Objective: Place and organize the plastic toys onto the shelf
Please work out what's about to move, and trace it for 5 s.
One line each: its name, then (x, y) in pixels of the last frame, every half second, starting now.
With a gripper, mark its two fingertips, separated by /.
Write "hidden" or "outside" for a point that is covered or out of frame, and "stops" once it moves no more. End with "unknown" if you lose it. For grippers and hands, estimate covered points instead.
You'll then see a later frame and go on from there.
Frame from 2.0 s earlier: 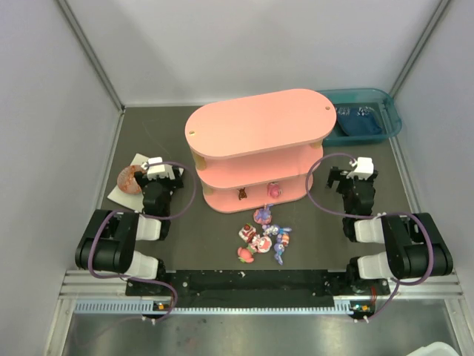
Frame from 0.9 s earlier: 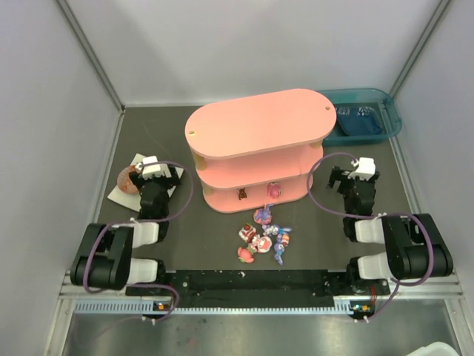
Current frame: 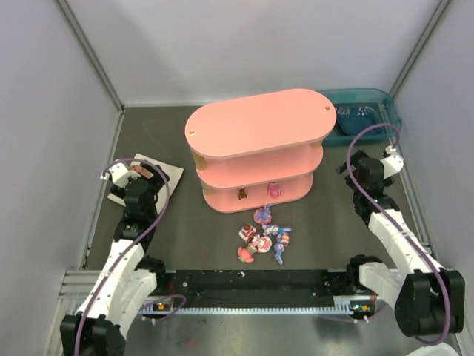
purple bunny toy on pink base: (263, 215) (263, 215) (263, 215) (263, 215) (263, 215) (263, 215) (263, 215) (262, 215) (263, 216) (269, 220) (269, 189)
robot's left gripper: (137, 182)/(156, 166) (176, 202)/(196, 192) (198, 219)/(220, 215) (210, 215)/(231, 215) stops
robot's right gripper: (345, 164)/(364, 182) (316, 186)/(339, 198) (297, 218)/(319, 222) (274, 220)/(291, 216) (263, 221)/(281, 212) (260, 219)/(275, 212) (258, 216)/(270, 210) (261, 214)/(268, 211) (262, 215)/(269, 212) (270, 218)/(275, 214) (271, 184)/(278, 181)

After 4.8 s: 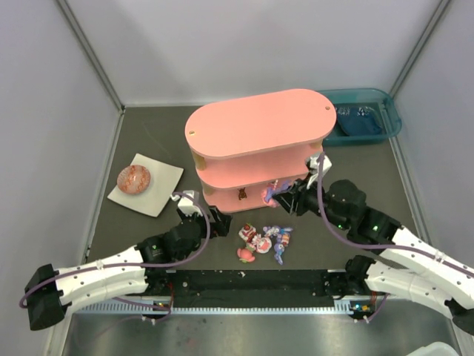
purple bunny toy on pink base: (273, 194) (259, 181) (248, 171) (243, 168) (239, 166) (238, 166) stops
robot's left gripper: (209, 215)/(230, 215) (207, 215)/(227, 215) (203, 217)/(223, 216) (202, 217)/(223, 217) (202, 217)/(222, 217) (202, 217)/(222, 217) (201, 218)/(221, 218) stops
robot's right gripper: (274, 194)/(280, 190) (255, 184)/(264, 181) (247, 172)/(256, 170) (243, 169)/(252, 168) (238, 169)/(247, 169) (235, 168)/(244, 168) (235, 168)/(244, 168) (231, 168)/(245, 168) (235, 165)/(251, 165) (248, 181)/(268, 173) (251, 186)/(267, 168)

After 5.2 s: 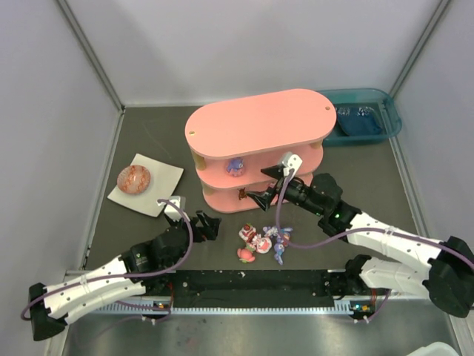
robot's right gripper: (247, 191)/(261, 170) (242, 185)/(256, 165) (234, 177)/(247, 155) (232, 174)/(244, 152) (238, 182)/(251, 160) (233, 181)/(247, 159) (233, 175)/(243, 160) (233, 174)/(241, 163) (231, 176)/(241, 167) (227, 171)/(240, 166) (232, 173)/(244, 169)

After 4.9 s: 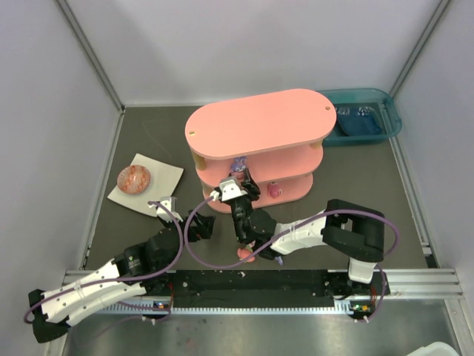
red and white cake toy: hidden hidden hidden (247, 233) (247, 233) (247, 233) (247, 233) (246, 233) (246, 235) (252, 221) (270, 193)
robot's right gripper: (232, 173)/(244, 169) (229, 175)/(249, 169) (226, 176)/(252, 168) (245, 191)/(273, 177) (254, 229)/(274, 212) (241, 238)/(257, 222) (237, 239)/(251, 224) (239, 232)/(248, 223) (244, 227)/(245, 226) (249, 215)/(251, 213) (273, 180)/(277, 178)

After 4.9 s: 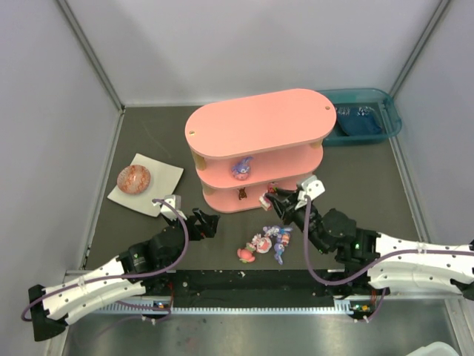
red and white cake toy: (268, 198) (276, 178) (274, 170) (271, 166) stops
robot's right gripper: (270, 191)/(273, 189) (278, 169)/(281, 168) (276, 162)/(279, 161) (272, 160)/(275, 159) (268, 158)/(271, 158) (265, 158)/(273, 157) (263, 158)/(276, 156) (273, 156)/(297, 152) (282, 202)/(304, 195) (278, 228)/(293, 226) (278, 229)/(291, 228)

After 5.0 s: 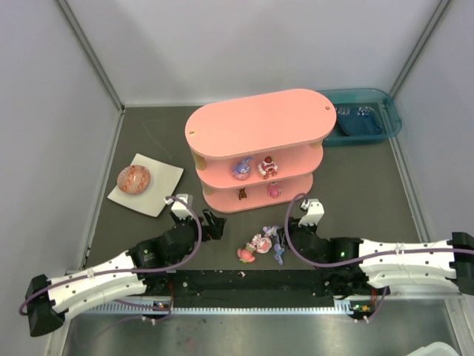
robot's left gripper: (203, 218)/(224, 218) (222, 236)/(240, 243) (229, 247)/(246, 257) (238, 250)/(254, 261) (238, 255)/(248, 260) (234, 256)/(239, 259) (231, 252)/(246, 259) (243, 242)/(260, 251) (243, 246)/(254, 253) (243, 247)/(254, 253) (230, 247)/(242, 252)
robot's right gripper: (278, 229)/(291, 228) (276, 228)/(289, 226) (277, 225)/(290, 223) (278, 225)/(292, 223) (281, 224)/(295, 222) (283, 222)/(298, 220) (283, 222)/(298, 221) (284, 223)/(299, 221) (286, 223)/(301, 221) (287, 224)/(302, 222) (278, 232)/(296, 228)

